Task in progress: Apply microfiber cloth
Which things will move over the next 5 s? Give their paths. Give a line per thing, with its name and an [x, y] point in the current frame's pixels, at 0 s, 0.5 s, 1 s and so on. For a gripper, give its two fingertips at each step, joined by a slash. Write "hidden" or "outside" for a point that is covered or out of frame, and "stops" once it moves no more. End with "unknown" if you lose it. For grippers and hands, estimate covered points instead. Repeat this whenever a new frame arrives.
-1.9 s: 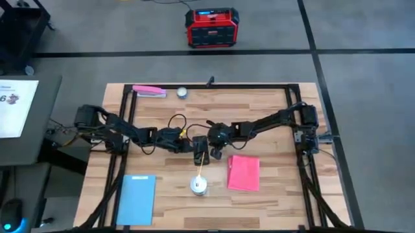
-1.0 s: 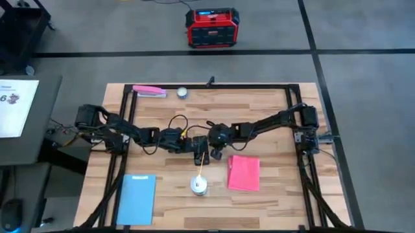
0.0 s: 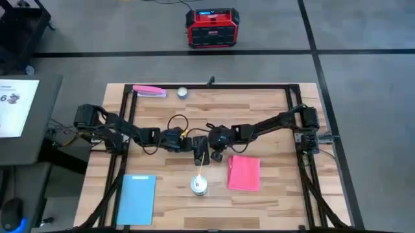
dark leather wallet: [202, 154] [202, 154] [202, 154] [202, 154] [203, 154] [203, 154] [200, 155] [192, 155] [193, 154] [195, 142] [198, 131]
left gripper: [198, 150]/[198, 144] [199, 149]/[199, 143] [199, 149]/[199, 142] [202, 151]/[202, 144] [207, 153]/[208, 148] [207, 153]/[208, 148] [202, 153]/[204, 148] [198, 153]/[200, 150] [200, 152]/[201, 149] [203, 138]/[204, 136] [206, 125]/[206, 123]
right gripper: [209, 153]/[209, 150] [209, 153]/[209, 150] [209, 153]/[209, 150] [210, 153]/[209, 150] [211, 153]/[210, 150] [211, 153]/[210, 150] [207, 151]/[207, 148] [200, 151]/[200, 148] [204, 144]/[203, 141] [217, 132]/[217, 130] [234, 126]/[234, 124]

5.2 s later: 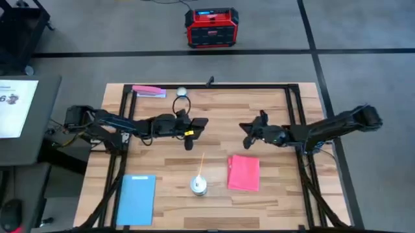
dark leather wallet: [198, 129] [199, 129] [199, 130] [199, 131] [199, 130] [202, 130] [207, 132] stops
left gripper: [207, 122]/[207, 120] [208, 122]/[208, 120] [209, 123]/[209, 121] [209, 124]/[209, 122] [209, 123]/[209, 121] [212, 123]/[212, 121] [217, 126]/[217, 124] stops
right gripper: [239, 126]/[239, 124] [230, 128]/[230, 127] [219, 133]/[219, 130] [211, 132]/[210, 125] [210, 129]/[209, 121] [209, 129]/[207, 119] stops

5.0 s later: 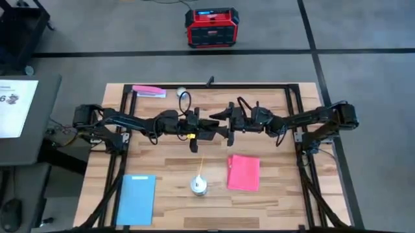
dark leather wallet: [208, 130] [208, 130] [207, 129] [207, 129] [207, 129] [209, 126] [218, 125] [219, 129] [218, 130] [217, 132] [215, 132]
left gripper: [219, 124]/[219, 122] [219, 124]/[219, 122] [219, 124]/[219, 122] [219, 124]/[219, 121] [217, 126]/[219, 119] [208, 131]/[211, 121] [204, 143]/[206, 135] [199, 150]/[201, 144] [195, 157]/[197, 154] [194, 163]/[198, 159] [194, 169]/[201, 163]
right gripper: [209, 128]/[209, 116] [212, 127]/[211, 118] [213, 127]/[212, 118] [213, 126]/[213, 123] [212, 126]/[212, 123] [213, 123]/[213, 120] [221, 123]/[221, 121] [223, 127]/[223, 125] [221, 129]/[221, 127] [219, 130]/[219, 128] [218, 131]/[218, 129]

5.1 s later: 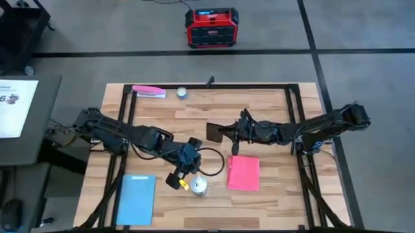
left gripper: [195, 170]/[201, 164] [194, 172]/[202, 165] [194, 172]/[202, 166] [196, 173]/[203, 167] [196, 173]/[204, 166] [196, 173]/[204, 166] [198, 172]/[204, 167] [200, 171]/[203, 168] [201, 170]/[204, 168] [203, 169]/[206, 166] [206, 167]/[209, 165]

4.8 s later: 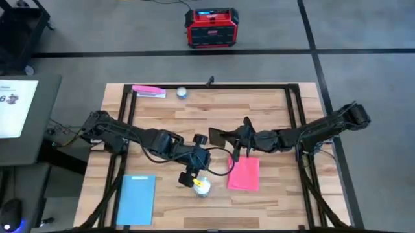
dark leather wallet: [217, 138] [227, 132] [237, 127] [239, 126] [239, 127] [240, 127] [240, 127] [244, 120] [249, 115] stops
thin wooden brush: [205, 170] [206, 171] [207, 171] [208, 172] [207, 172] [208, 173] [210, 175] [211, 178] stops
left gripper: [204, 168]/[207, 166] [209, 165]/[212, 163] [214, 162]/[216, 160] [216, 161]/[219, 158] [219, 158]/[226, 151] [223, 160]/[230, 152] [227, 164]/[233, 155] [229, 167]/[235, 157] stops
right gripper: [220, 136]/[220, 134] [229, 131]/[230, 129] [239, 126]/[239, 124] [241, 126]/[241, 124] [241, 126]/[242, 124] [241, 126]/[242, 125] [242, 127]/[242, 125] [246, 119]/[247, 117] [251, 114]/[251, 112] stops

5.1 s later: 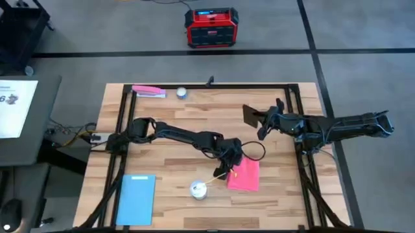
dark leather wallet: [250, 116] [250, 116] [251, 117] [250, 119] [248, 120] [244, 123] [245, 125] [245, 129] [245, 129] [247, 118] [245, 119]
pink microfiber cloth: [243, 173] [243, 173] [247, 173] [246, 157] [248, 143] [248, 139] [247, 135] [247, 128] [246, 124] [246, 132] [246, 133]
left gripper: [230, 170]/[233, 160] [230, 170]/[233, 161] [234, 168]/[236, 165] [239, 153]/[239, 150] [243, 139]/[243, 136] [246, 134]/[245, 132] [244, 130]/[244, 127] [244, 125]/[244, 122] [244, 122]/[243, 119] [240, 128]/[240, 125] [240, 129]/[239, 126]
right gripper: [252, 115]/[253, 113] [252, 115]/[253, 113] [253, 116]/[254, 114] [252, 117]/[253, 115] [250, 119]/[251, 117] [247, 123]/[248, 121] [247, 124]/[248, 122] [247, 128]/[248, 126] [248, 128]/[249, 126] [249, 118]/[249, 116] [248, 119]/[248, 117]

